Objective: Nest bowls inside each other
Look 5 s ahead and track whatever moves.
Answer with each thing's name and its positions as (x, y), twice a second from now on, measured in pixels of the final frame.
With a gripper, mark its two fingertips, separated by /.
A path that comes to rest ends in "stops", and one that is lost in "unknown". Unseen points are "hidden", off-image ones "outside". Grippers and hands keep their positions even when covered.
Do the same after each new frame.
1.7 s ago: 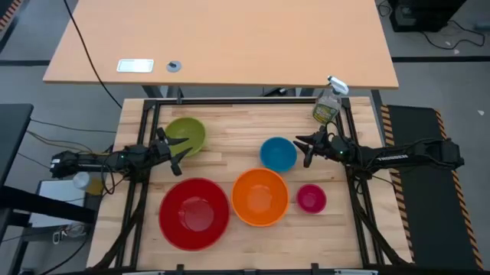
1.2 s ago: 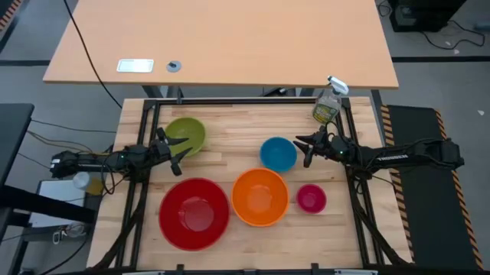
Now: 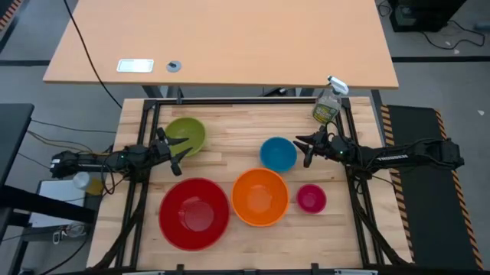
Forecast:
orange bowl: (260, 197) (260, 197) (260, 197) (260, 197) (260, 197) (260, 197) (260, 197) (262, 197) (265, 195) (266, 188) (247, 181)
robot's left gripper: (189, 140)/(193, 148) (189, 139)/(192, 146) (171, 124)/(173, 130) (167, 121)/(166, 127) (167, 120)/(165, 124) (186, 128)/(187, 132) (194, 130)/(199, 138) (194, 128)/(200, 138) (194, 128)/(200, 138) (189, 128)/(195, 137) (184, 129)/(188, 138)
robot's right gripper: (294, 141)/(296, 137) (294, 141)/(296, 137) (294, 136)/(296, 133) (303, 121)/(303, 120) (303, 115)/(301, 115) (281, 140)/(283, 137) (284, 173)/(288, 168) (279, 185)/(284, 176) (280, 183)/(281, 181) (282, 171)/(282, 171) (264, 160)/(264, 160)

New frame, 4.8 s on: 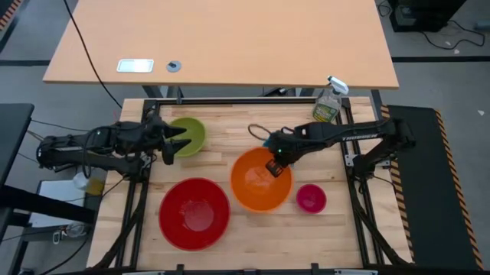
orange bowl: (262, 180) (225, 184) (200, 199) (197, 212) stops
robot's left gripper: (186, 130)/(191, 140) (181, 130)/(184, 140) (169, 124)/(171, 135) (169, 130)/(171, 141) (169, 130)/(171, 141) (169, 135)/(172, 145) (174, 143)/(182, 147) (168, 130)/(177, 132) (162, 130)/(171, 132) (166, 134)/(171, 136) (170, 137)/(170, 137)
robot's right gripper: (275, 162)/(275, 162) (239, 163)/(239, 163) (206, 179)/(206, 178) (205, 189)/(205, 189) (201, 189)/(204, 182) (218, 164)/(224, 155) (251, 157)/(256, 149) (268, 154)/(273, 148) (263, 154)/(267, 146) (260, 152)/(264, 145) (260, 152)/(264, 144)

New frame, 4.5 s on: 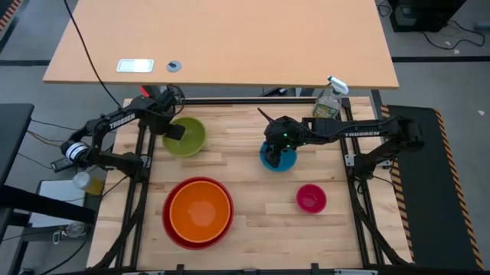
green bowl: (185, 137) (188, 140) (191, 144) (196, 164) (200, 185) (200, 212) stops
robot's left gripper: (166, 134)/(171, 136) (170, 137)/(170, 137) (175, 133)/(176, 134) (187, 134)/(187, 134) (190, 166)/(190, 166) (189, 194)/(189, 194) (190, 193)/(193, 197) (187, 185)/(193, 198) (189, 187)/(190, 199) (188, 193)/(189, 203) (191, 189)/(191, 199)
robot's right gripper: (260, 152)/(264, 145) (260, 152)/(264, 144) (261, 150)/(265, 142) (269, 136)/(273, 129) (280, 129)/(284, 122) (280, 129)/(284, 122) (279, 134)/(282, 126) (281, 133)/(285, 126) (283, 134)/(288, 128) (280, 131)/(285, 125) (284, 130)/(290, 124)

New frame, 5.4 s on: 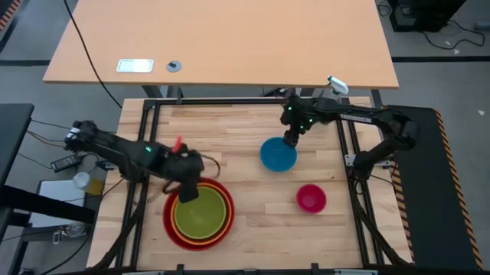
blue bowl: (278, 154) (278, 154) (279, 160) (247, 170) (205, 196) (203, 206) (204, 209) stops
robot's left gripper: (196, 171)/(199, 181) (188, 156)/(192, 165) (188, 149)/(192, 157) (189, 145)/(190, 156) (187, 141)/(188, 152) (185, 143)/(186, 153) (182, 148)/(182, 159) (182, 184)/(181, 193) (195, 190)/(194, 200) stops
robot's right gripper: (285, 140)/(289, 134) (285, 148)/(288, 143) (286, 149)/(287, 149) (254, 156)/(255, 156) (211, 181)/(211, 180) (210, 191)/(210, 191) (211, 195)/(214, 190) (230, 185)/(234, 176) (277, 176)/(280, 166) (308, 185)/(309, 175) (313, 190)/(313, 183)

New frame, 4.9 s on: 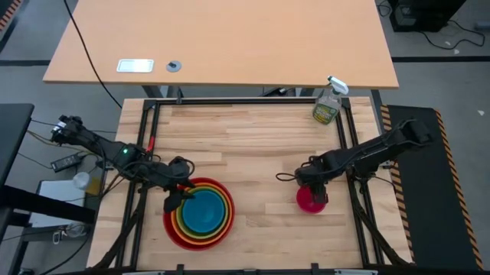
small pink bowl: (311, 199) (274, 199) (237, 200) (206, 205) (202, 211) stops
robot's left gripper: (195, 188)/(195, 197) (194, 183)/(194, 192) (191, 176)/(191, 185) (181, 162)/(181, 172) (177, 163)/(177, 173) (178, 165)/(179, 175) (187, 163)/(188, 173) (178, 142)/(180, 148) (173, 134)/(174, 137) (179, 140)/(180, 142) (186, 148)/(187, 150)
robot's right gripper: (312, 190)/(312, 182) (309, 189)/(309, 188) (256, 188)/(256, 187) (206, 189)/(206, 188) (205, 199)/(205, 198) (208, 200)/(209, 193) (225, 184)/(226, 175) (252, 154)/(255, 147) (281, 143)/(283, 140) (294, 144)/(295, 143) (296, 146)/(297, 145)

